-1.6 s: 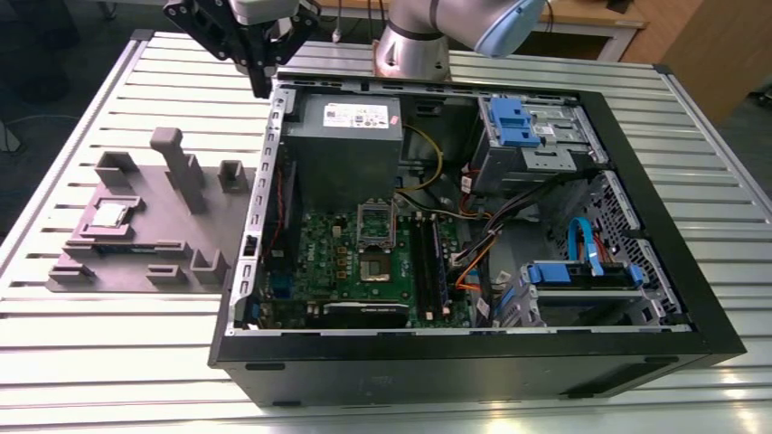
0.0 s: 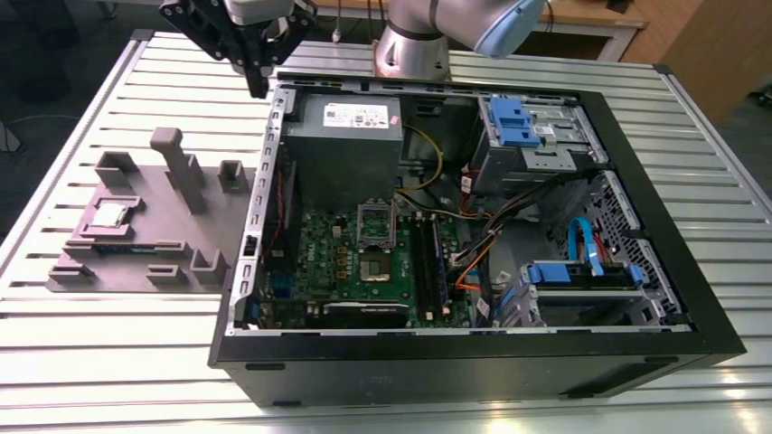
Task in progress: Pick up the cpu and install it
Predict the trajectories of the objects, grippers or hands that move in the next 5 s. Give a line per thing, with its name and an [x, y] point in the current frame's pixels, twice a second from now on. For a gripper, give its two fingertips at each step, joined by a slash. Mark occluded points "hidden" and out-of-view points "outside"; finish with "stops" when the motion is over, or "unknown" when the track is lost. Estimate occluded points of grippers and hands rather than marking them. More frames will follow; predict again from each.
gripper: [261, 96]/[261, 96] [260, 97]/[259, 96] [258, 97]/[258, 97] [253, 97]/[252, 96] [247, 96]/[246, 96] [242, 97]/[241, 97] [239, 97]/[238, 97] [236, 97]/[235, 97] [233, 97]/[233, 97] stops

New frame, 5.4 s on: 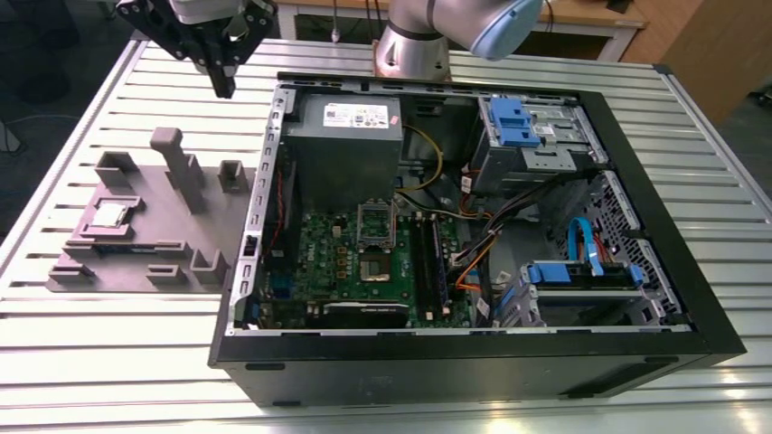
gripper: [227, 97]/[227, 97] [225, 97]/[224, 97] [222, 97]/[222, 97] [220, 97]/[219, 97] [218, 97]/[217, 97] [216, 97]/[215, 97] [214, 97]/[213, 97] [212, 97]/[211, 97] stops

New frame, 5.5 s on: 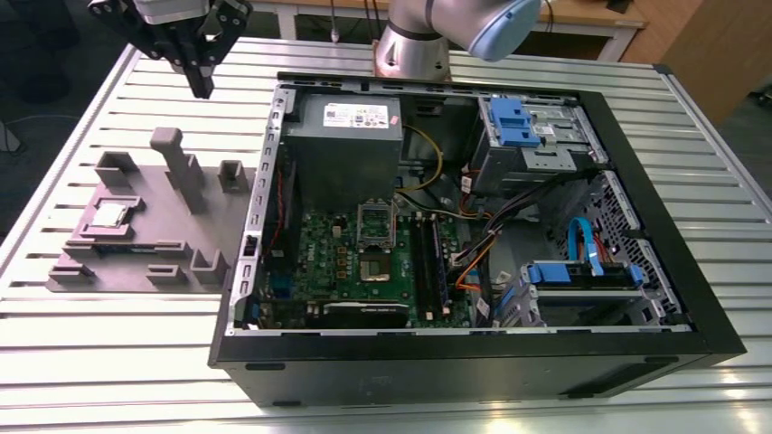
gripper: [206, 98]/[205, 98] [204, 98]/[204, 98] [203, 98]/[203, 98] [202, 98]/[202, 98] [201, 98]/[200, 98] [200, 98]/[199, 98] [199, 98]/[198, 98] [198, 98]/[197, 98] [196, 98]/[195, 98] stops

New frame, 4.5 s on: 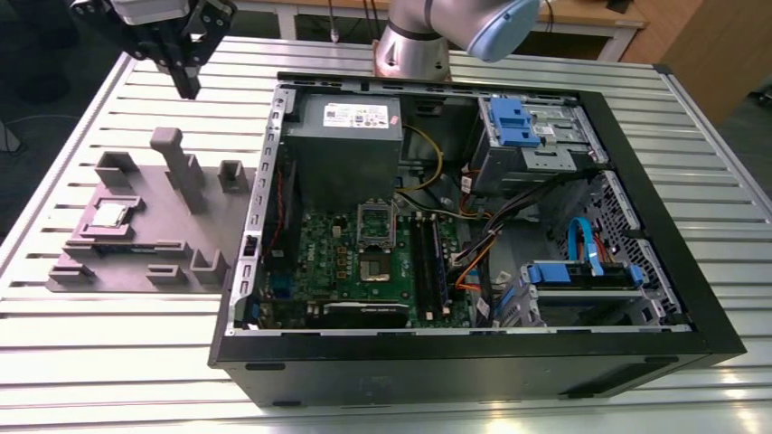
gripper: [193, 98]/[192, 98] [190, 98]/[190, 98] [189, 98]/[189, 98] [188, 99]/[187, 98] [186, 99]/[185, 99] [184, 99]/[184, 99] [182, 99]/[181, 99] [181, 99]/[181, 99] [181, 99]/[180, 99] [176, 99]/[175, 99] [166, 99]/[165, 99]

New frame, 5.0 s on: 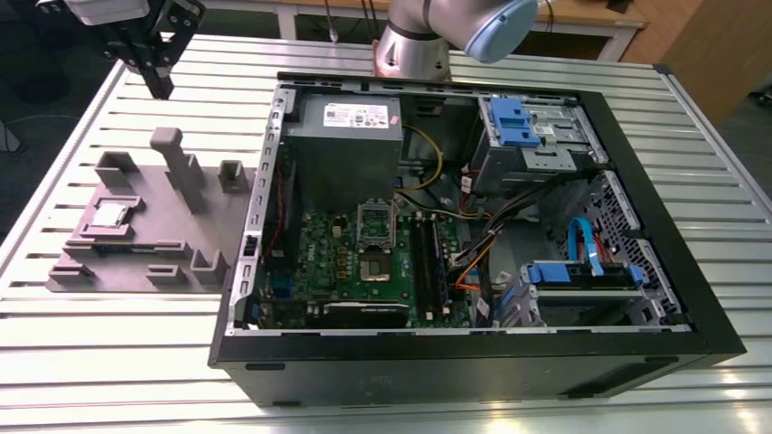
gripper: [166, 99]/[165, 99] [156, 99]/[156, 99] [149, 100]/[149, 100] [148, 100]/[147, 100] [148, 100]/[147, 100] [146, 100]/[145, 100] [145, 100]/[144, 100] stops

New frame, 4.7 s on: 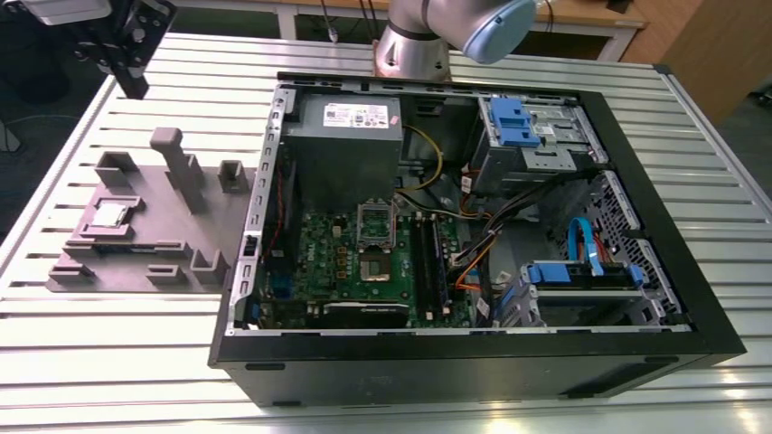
gripper: [140, 100]/[140, 100] [139, 100]/[138, 100] [137, 100]/[137, 100] [136, 100]/[135, 100] [135, 100]/[135, 100] [134, 100]/[133, 100] [131, 100]/[131, 100] [129, 100]/[129, 100] stops

